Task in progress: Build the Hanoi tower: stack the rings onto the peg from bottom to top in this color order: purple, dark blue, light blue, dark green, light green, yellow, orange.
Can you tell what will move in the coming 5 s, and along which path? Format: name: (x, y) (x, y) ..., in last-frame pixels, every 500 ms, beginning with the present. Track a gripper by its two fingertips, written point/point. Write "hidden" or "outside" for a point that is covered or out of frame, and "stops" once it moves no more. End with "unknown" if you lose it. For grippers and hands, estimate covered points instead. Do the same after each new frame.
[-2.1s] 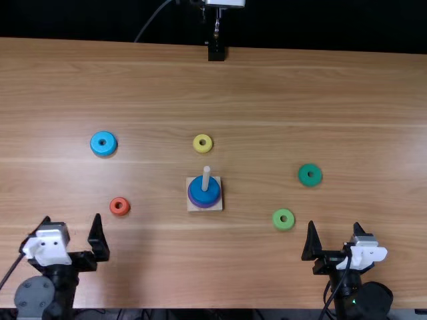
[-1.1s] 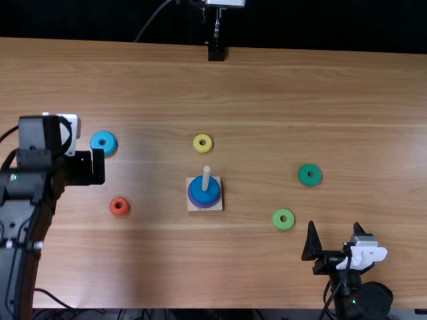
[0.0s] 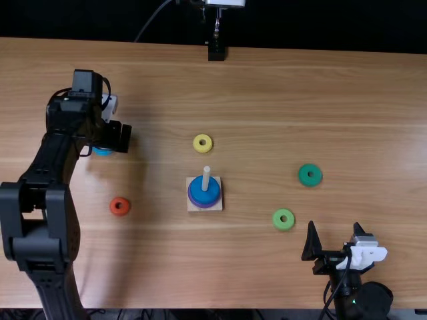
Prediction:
light blue ring: (103, 143) (103, 143) (103, 143) (104, 146) (104, 150) (115, 145) (142, 152) (176, 164) hidden hidden hidden
robot's left gripper: (85, 138)/(123, 143) (87, 137)/(124, 141) (90, 140)/(127, 144) (99, 141)/(124, 144) (97, 148)/(122, 150) (102, 138)/(130, 143) (131, 151)/(161, 158) (167, 166)/(196, 175) (189, 161)/(217, 170) (191, 159)/(219, 168) (195, 162)/(222, 171)

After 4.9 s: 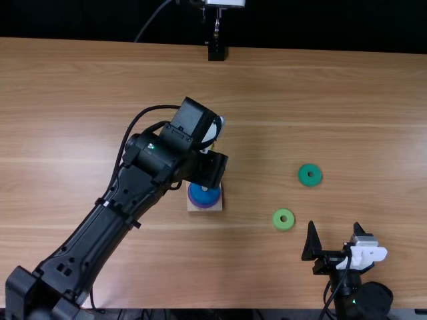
robot's left gripper: (194, 162)/(222, 171) (196, 162)/(226, 172) (191, 160)/(229, 172) (150, 125)/(192, 129) (83, 120)/(129, 118) (58, 181)/(104, 178) (67, 217)/(113, 220) (67, 217)/(112, 221) (66, 223)/(111, 226) stops

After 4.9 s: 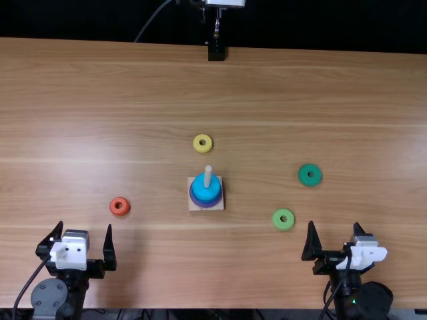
robot's right gripper: (311, 222)/(354, 222) (311, 222)/(354, 222) (327, 213)/(375, 215) (343, 158)/(394, 162) (321, 157)/(364, 163) (307, 170)/(345, 181) (294, 168)/(331, 176) (292, 161)/(328, 169) (290, 167)/(326, 174) (295, 168)/(321, 173) (291, 168)/(314, 171)

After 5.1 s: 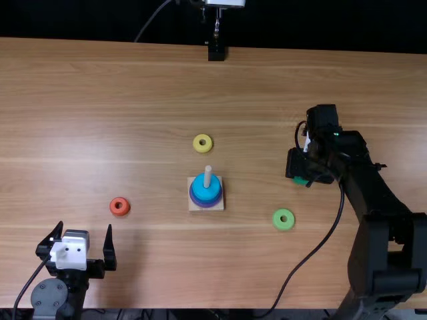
dark green ring: (303, 173) hidden hidden hidden hidden hidden hidden (206, 183) stops
robot's right gripper: (289, 168)/(312, 171) (266, 165)/(292, 162) (226, 161)/(253, 152) (202, 167)/(228, 156) (196, 169)/(222, 157) (191, 168)/(216, 155) (189, 171)/(214, 159) (187, 178)/(221, 160) (180, 151)/(220, 134) (233, 140)/(276, 132) (265, 188)/(306, 183)

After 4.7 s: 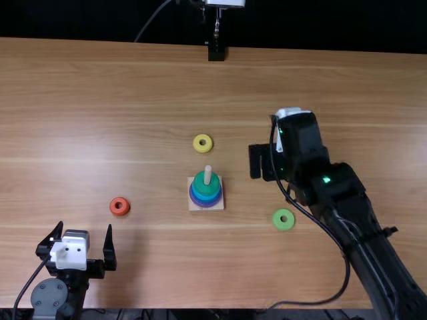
robot's right gripper: (250, 151)/(293, 145) (267, 200)/(307, 195) (267, 208)/(307, 204) (258, 209)/(296, 210) (261, 213)/(299, 216) (263, 212)/(301, 216) (263, 218)/(301, 221) (270, 221)/(295, 223) (272, 218)/(293, 219) (261, 203)/(284, 200) (235, 187)/(258, 179)

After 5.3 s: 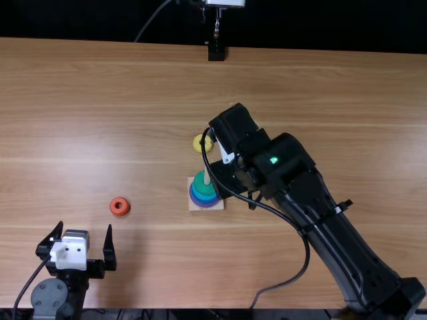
light green ring: hidden hidden (210, 171) (208, 171) (208, 171) (208, 171) (207, 172) (207, 181) stops
robot's right gripper: (213, 180)/(236, 171) (198, 171)/(221, 161) (198, 177)/(220, 167) (197, 178)/(219, 167) (194, 172)/(216, 162) (197, 176)/(219, 166) (197, 177)/(219, 166) (191, 179)/(224, 163) (180, 145)/(219, 130) (223, 118)/(268, 110) (270, 133)/(316, 131)

